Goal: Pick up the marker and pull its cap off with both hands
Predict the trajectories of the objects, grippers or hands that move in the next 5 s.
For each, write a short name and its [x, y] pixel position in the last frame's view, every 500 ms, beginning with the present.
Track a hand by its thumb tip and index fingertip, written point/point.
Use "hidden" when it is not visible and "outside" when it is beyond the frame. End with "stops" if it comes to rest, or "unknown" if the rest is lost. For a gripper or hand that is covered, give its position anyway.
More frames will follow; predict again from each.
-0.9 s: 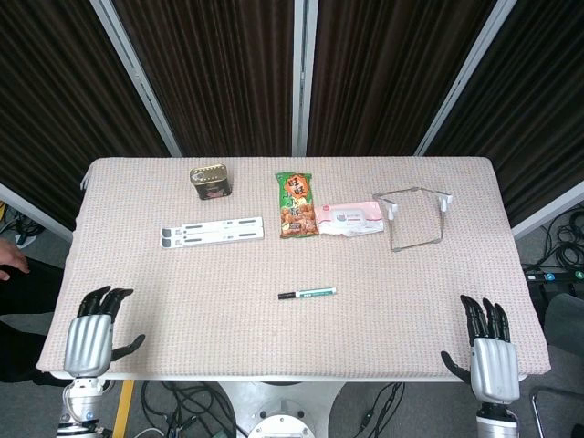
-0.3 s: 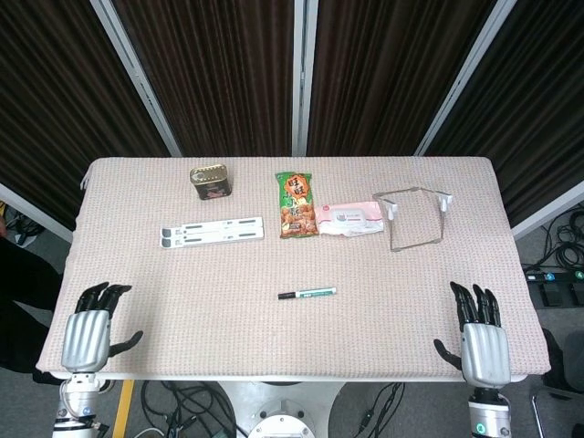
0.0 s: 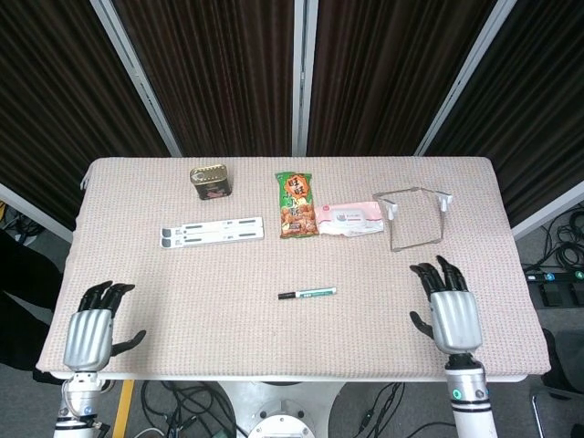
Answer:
white and green marker: [311, 293] [311, 293] [311, 293] [311, 293] [311, 293] [311, 293] [313, 292] [320, 278] [319, 251] [311, 238] [301, 238]
black marker cap: [287, 296] [287, 296] [287, 296] [287, 296] [287, 296] [287, 296] [288, 296] [293, 282] [291, 253] [283, 238] [273, 237]
left robot hand: [145, 331]/[134, 287] [148, 331]/[138, 286] [150, 333]/[141, 287] [150, 334]/[141, 288] [149, 334]/[140, 289] [149, 335]/[140, 290] [149, 335]/[140, 290] [155, 321]/[148, 275] [177, 283]/[172, 237] [206, 253]/[203, 215] [230, 245]/[228, 215]
right robot hand: [412, 312]/[411, 266] [347, 292]/[334, 269] [332, 294]/[321, 273] [321, 297]/[311, 277] [319, 297]/[309, 275] [319, 297]/[309, 275] [319, 295]/[311, 276] [327, 281]/[321, 261] [329, 254]/[324, 232] [320, 242]/[317, 219] [310, 242]/[306, 219]
human hand: outside [5, 246]/[20, 243] [2, 269]/[11, 275] outside outside outside [4, 205]/[12, 202] [4, 205]/[12, 202] [2, 206]/[10, 203] [11, 211]/[26, 213] [22, 216]/[40, 219]

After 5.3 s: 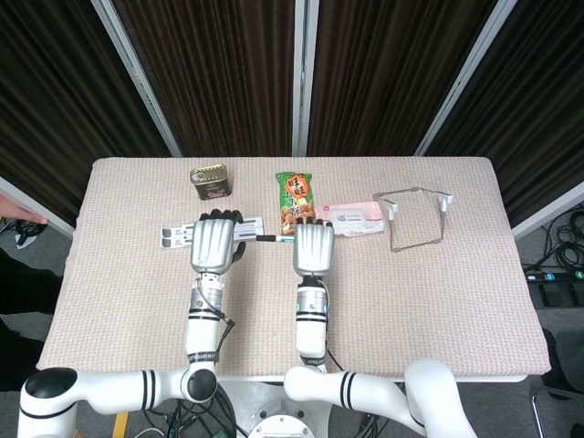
white and green marker: [295, 240] [293, 240] [293, 240] [293, 241] [293, 243] [294, 244] [296, 245] [317, 251] [361, 267] [388, 286] [396, 289]
black marker cap: [266, 238] [265, 239] [265, 239] [264, 240] [264, 241] [265, 242] [259, 243] [228, 246] [200, 259] [187, 276] [192, 286]
left robot hand: [244, 243]/[241, 218] [247, 244]/[244, 220] [250, 245]/[247, 223] [254, 245]/[252, 226] [258, 245]/[256, 229] [259, 245]/[257, 233] [253, 245]/[251, 235] [222, 250]/[219, 240] [194, 263]/[190, 255] [181, 282]/[177, 272] [183, 291]/[176, 270]
right robot hand: [303, 243]/[299, 220] [301, 243]/[298, 221] [301, 243]/[297, 221] [301, 243]/[297, 222] [301, 245]/[297, 224] [301, 247]/[297, 226] [304, 248]/[299, 227] [328, 255]/[322, 233] [373, 271]/[369, 250] [398, 291]/[397, 270] [401, 302]/[404, 273]
human hand: [27, 218]/[47, 222] [30, 219]/[51, 222] [34, 224]/[52, 223] [37, 230]/[51, 224] [37, 234]/[49, 224] outside outside outside outside outside outside

